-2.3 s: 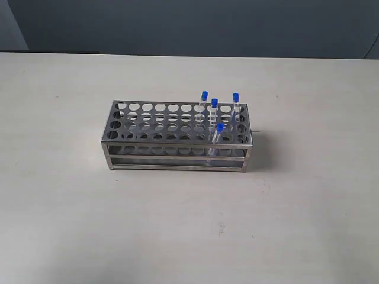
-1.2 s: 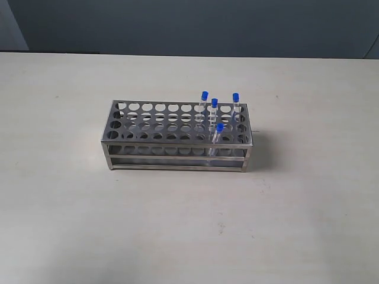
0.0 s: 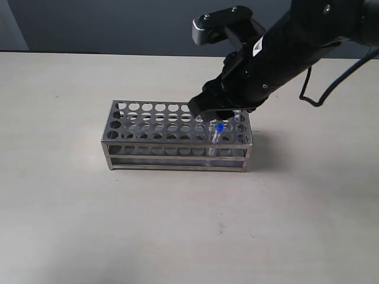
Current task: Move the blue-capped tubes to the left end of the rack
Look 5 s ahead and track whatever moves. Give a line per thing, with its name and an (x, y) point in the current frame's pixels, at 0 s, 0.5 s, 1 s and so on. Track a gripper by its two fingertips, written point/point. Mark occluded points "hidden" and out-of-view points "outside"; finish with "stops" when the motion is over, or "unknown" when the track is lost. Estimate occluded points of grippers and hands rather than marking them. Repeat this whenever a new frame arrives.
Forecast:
blue-capped clear tube: (215, 143) (215, 143) (215, 143) (215, 143) (214, 142) (212, 142) (212, 143) (202, 104) (169, 78) (130, 74) (121, 87)
robot's right gripper: (200, 116)/(223, 107) (204, 121)/(224, 113) (201, 133)/(222, 126) (205, 131)/(221, 125) (209, 127)/(217, 125) (203, 143)/(224, 135) (210, 137)/(217, 135) (209, 100)/(218, 96) (164, 73)/(171, 69) (119, 60)/(125, 56) (118, 84)/(124, 81)

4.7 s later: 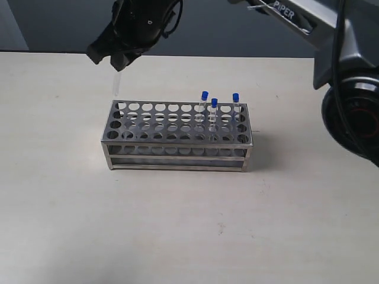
blue-capped clear tube: (118, 76) (123, 93) (121, 103) (120, 108) (120, 112) stops
robot's right gripper: (114, 68)/(120, 65) (119, 89)/(125, 86) (116, 102)/(122, 98) (109, 102)/(114, 98) (99, 107)/(116, 98) (105, 85)/(123, 77) (149, 72)/(166, 60) (204, 113)/(219, 100) (202, 115)/(217, 103) (208, 112)/(217, 106) (212, 113)/(218, 109)

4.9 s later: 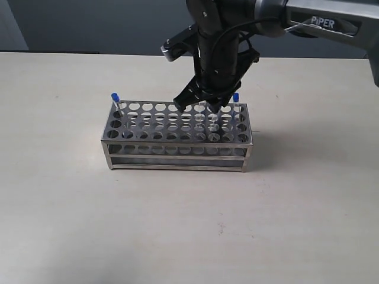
blue-capped clear tube: (214, 119) (213, 109) (195, 98) (127, 78) (124, 95) (119, 102) (116, 107) (117, 116) (118, 121) stops
robot's right gripper: (212, 115)/(220, 110) (209, 98)/(215, 93) (189, 88)/(196, 82) (125, 66)/(131, 60) (120, 85)/(126, 79) (114, 96)/(120, 91) (107, 102)/(113, 97) (104, 109)/(110, 105) (94, 111)/(111, 100) (146, 71)/(163, 58) (195, 89)/(211, 81)

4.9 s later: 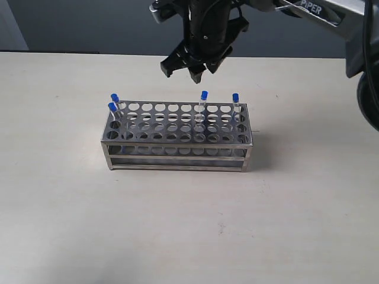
blue-capped clear tube: (201, 110) (201, 110) (202, 98) (203, 86) (169, 82) (135, 92) (119, 104) (116, 116) (116, 125) (116, 132) (116, 134)
robot's right gripper: (193, 85)/(209, 75) (193, 98)/(210, 91) (196, 110)/(203, 107) (198, 79)/(205, 76) (161, 73)/(168, 69) (117, 75)/(125, 71) (106, 98)/(113, 93) (108, 113)/(114, 108) (106, 126)/(112, 121) (102, 131)/(108, 127) (90, 138)/(111, 126)

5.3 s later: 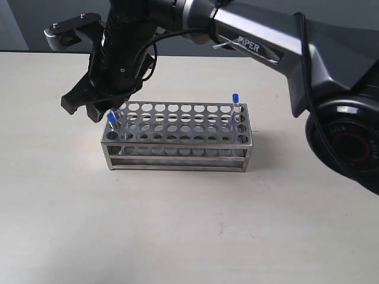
blue-capped clear tube: (236, 112) (236, 112) (236, 112) (236, 112) (237, 112) (239, 88) (233, 70) (190, 93) (147, 117) (111, 131) (104, 108)
robot's right gripper: (87, 121)/(109, 109) (146, 82)/(165, 67) (213, 94)/(232, 82) (223, 108)/(243, 98) (233, 106)/(239, 103) (236, 77)/(243, 74) (225, 53)/(233, 49) (109, 89)/(116, 83) (102, 111)/(108, 105) (105, 123)/(110, 118) (95, 92)/(101, 87)

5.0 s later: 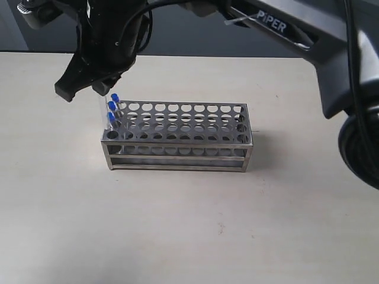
blue-capped clear tube: (104, 106) (112, 125) (114, 136) stops
robot's right gripper: (94, 93)/(101, 87) (105, 115)/(111, 110) (108, 131)/(113, 126) (104, 134)/(113, 126) (93, 124)/(114, 108) (91, 72)/(116, 55) outside (258, 55)/(259, 54) (255, 59)/(256, 59) (293, 39)/(294, 39) outside

